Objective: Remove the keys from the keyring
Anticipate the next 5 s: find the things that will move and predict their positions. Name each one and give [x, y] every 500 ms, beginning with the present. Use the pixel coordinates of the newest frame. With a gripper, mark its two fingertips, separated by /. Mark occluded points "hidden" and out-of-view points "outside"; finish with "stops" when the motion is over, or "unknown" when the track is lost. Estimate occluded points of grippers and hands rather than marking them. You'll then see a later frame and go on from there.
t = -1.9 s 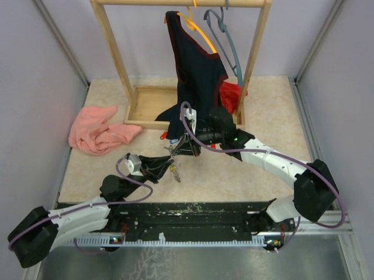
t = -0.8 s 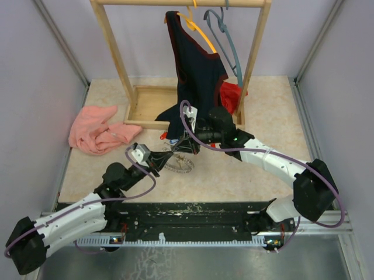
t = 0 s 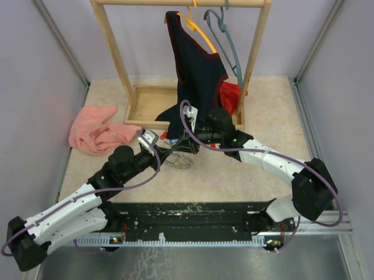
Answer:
large metal keyring with small clips: [177, 160] [172, 162] [172, 173] [176, 172] [175, 166] [177, 162] [178, 162] [180, 162] [178, 164] [177, 163] [174, 160]
key with yellow tag: [178, 156] [178, 157] [179, 165] [178, 164] [177, 160] [177, 158] [177, 158] [177, 158] [176, 160] [175, 158] [174, 157]
robot's left gripper: [171, 151]/[171, 151] [166, 151]/[169, 153] [162, 158]/[168, 165] [166, 159]/[170, 164] [168, 160]/[172, 164] [170, 157]/[174, 160] [170, 153]/[173, 156] [172, 153]/[173, 154] [172, 154]/[172, 154] [171, 153]/[171, 153] [169, 151]/[169, 151]
robot's right gripper: [173, 148]/[173, 148] [172, 151]/[172, 150] [173, 158]/[173, 157] [174, 159]/[174, 158] [173, 153]/[173, 153] [172, 151]/[173, 150] [172, 151]/[173, 150] [172, 151]/[173, 150] [173, 150]/[173, 149] [173, 148]/[173, 148] [173, 146]/[173, 146]

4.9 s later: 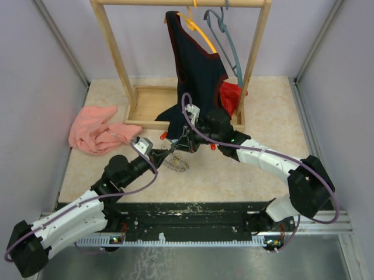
large metal keyring with small clips: [175, 160] [173, 159] [172, 160] [175, 164] [177, 168] [177, 170] [177, 169] [177, 171] [180, 169] [183, 171] [187, 173]
key with yellow tag: [175, 157] [173, 156] [172, 158] [173, 162] [174, 167] [174, 169] [174, 170] [174, 172] [177, 169] [181, 171] [186, 173]
robot's left gripper: [169, 151]/[169, 151] [168, 151]/[168, 151] [166, 150]/[166, 150] [166, 151]/[166, 151] [173, 160]/[173, 160] [174, 161]/[174, 161] [174, 159]/[174, 159] [174, 159]/[174, 159] [167, 158]/[171, 166] [174, 162]/[178, 173] [180, 163]/[182, 168]
robot's right gripper: [173, 147]/[173, 146] [172, 147]/[172, 146] [170, 147]/[171, 147] [174, 149]/[176, 144] [179, 158]/[177, 151] [178, 160]/[177, 154] [177, 163]/[175, 159] [176, 161]/[176, 160] [180, 159]/[179, 159] [188, 164]/[188, 163] [189, 162]/[188, 161]

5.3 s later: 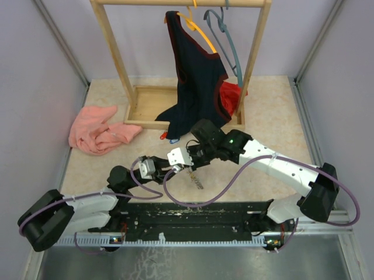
large metal keyring with small clips: [192, 176] [192, 174] [193, 173] [190, 174] [188, 174] [190, 174] [190, 172] [186, 170] [183, 169] [184, 165] [185, 163]
key with yellow tag: [191, 174] [189, 172] [188, 170] [188, 171] [189, 171] [189, 171] [186, 170] [183, 170] [181, 168] [182, 164] [182, 161]
robot's left gripper: [182, 162]/[184, 167] [185, 163]/[187, 167] [187, 164]/[188, 166] [187, 164]/[188, 165] [188, 164]/[188, 165] [187, 164]/[188, 165] [187, 165]/[187, 165] [182, 163]/[182, 163] [181, 160]/[181, 160] [180, 154]/[180, 154] [185, 151]/[185, 151]
robot's right gripper: [189, 162]/[188, 162] [188, 163]/[188, 162] [188, 163]/[188, 163] [188, 164]/[188, 163] [188, 164]/[188, 163] [188, 163]/[188, 163] [187, 166]/[185, 161] [188, 157]/[186, 148] [187, 159]/[183, 151] [188, 154]/[185, 147] [190, 152]/[187, 144]

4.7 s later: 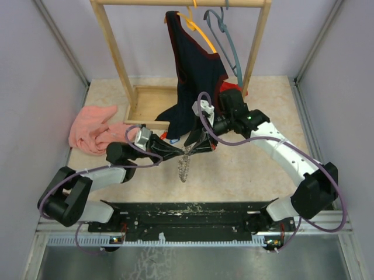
large metal keyring with small clips: [185, 164] [185, 163] [185, 155] [184, 159] [183, 162] [183, 163] [183, 159] [185, 169] [188, 166] [186, 160] [186, 155]
robot's right gripper: [187, 153]/[184, 145] [193, 150]/[190, 143] [194, 147]/[192, 142] [192, 152]/[191, 147] [193, 154]/[190, 147] [190, 159]/[188, 151] [193, 158]/[190, 149] [202, 145]/[201, 136] [201, 142]/[201, 133] [201, 148]/[199, 140] [194, 156]/[191, 144]

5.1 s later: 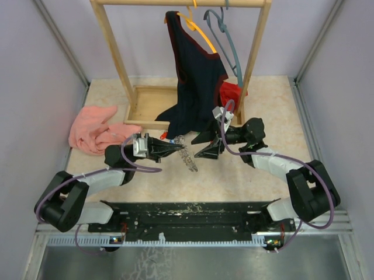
robot's right gripper: [194, 155]/[191, 143] [192, 150]/[190, 143] [188, 155]/[186, 146] [184, 158]/[182, 150] [183, 155]/[183, 154] [184, 156]/[183, 153] [183, 155]/[182, 152] [183, 155]/[182, 151] [182, 152]/[182, 151] [184, 149]/[184, 148] [184, 148]/[184, 148]

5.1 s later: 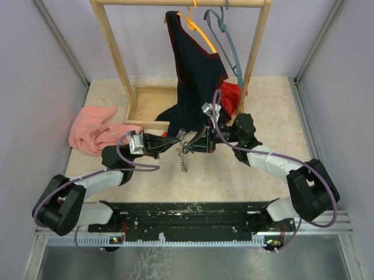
large metal keyring with small clips: [182, 150] [181, 148] [181, 145] [182, 144] [181, 143] [182, 144] [183, 146] [186, 151] [188, 159] [189, 164] [190, 164]
key with yellow tag: [181, 151] [178, 150] [179, 147] [181, 146] [180, 145] [179, 146] [178, 147] [182, 151] [185, 155] [187, 158] [188, 160]
robot's left gripper: [180, 139]/[180, 139] [179, 136]/[179, 136] [178, 133]/[178, 133] [179, 132]/[179, 132] [179, 132]/[179, 132] [180, 132]/[180, 132] [182, 134]/[182, 134] [186, 139]/[186, 139] [189, 146]/[189, 146] [189, 151]/[189, 151] [189, 156]/[189, 156]
robot's right gripper: [184, 148]/[184, 147] [183, 144]/[183, 143] [183, 140]/[184, 140] [184, 141]/[184, 141] [184, 141]/[184, 140] [184, 141]/[184, 140] [186, 141]/[186, 141] [189, 145]/[189, 144] [192, 151]/[192, 150] [190, 156]/[190, 156] [188, 160]/[188, 159]

